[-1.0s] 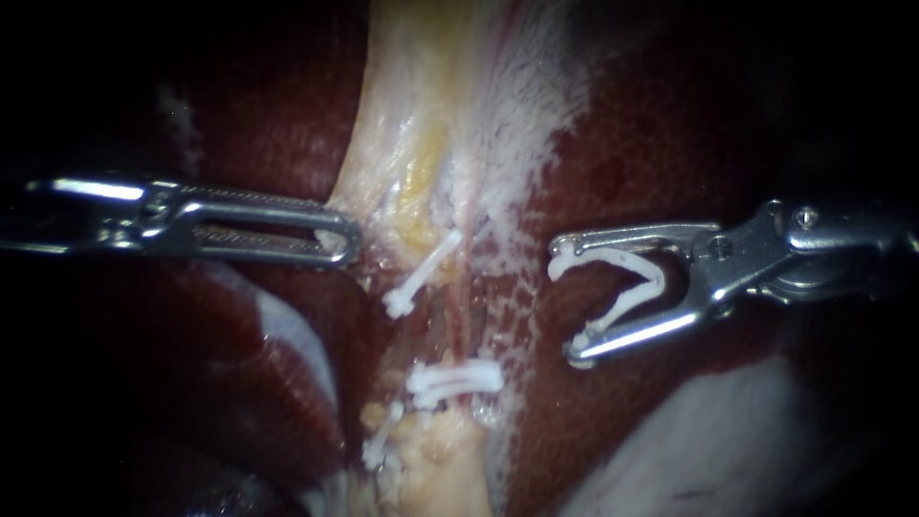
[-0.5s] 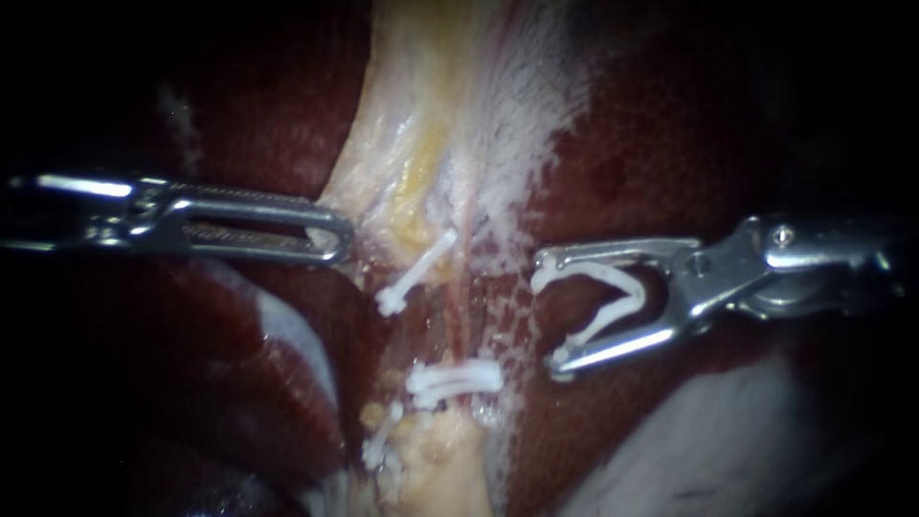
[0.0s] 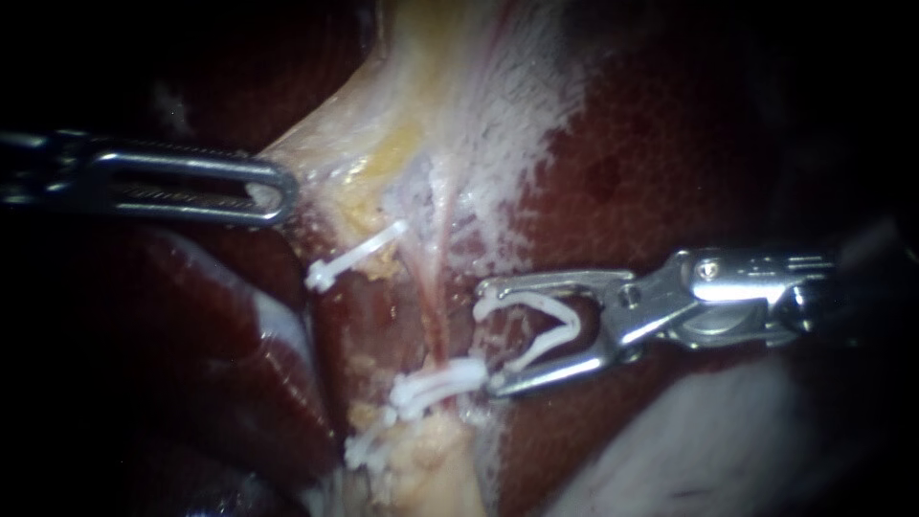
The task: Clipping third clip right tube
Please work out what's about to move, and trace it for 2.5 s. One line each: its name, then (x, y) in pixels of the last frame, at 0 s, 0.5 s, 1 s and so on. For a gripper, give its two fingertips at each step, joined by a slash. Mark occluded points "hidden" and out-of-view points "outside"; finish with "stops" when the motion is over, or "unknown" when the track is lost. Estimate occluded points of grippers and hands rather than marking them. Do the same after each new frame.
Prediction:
white surgical clip: (530, 329) (492, 327) (451, 346) (438, 353) stops
pale gallbladder tissue: (391, 132) (383, 148) stops
left gripper: (294, 197)/(289, 182) (292, 231)/(286, 217) stops
right gripper: (478, 289)/(488, 388) (444, 286)/(448, 383) (398, 303)/(412, 404) (388, 326)/(396, 403) (387, 337)/(389, 383) (386, 342)/(386, 376)

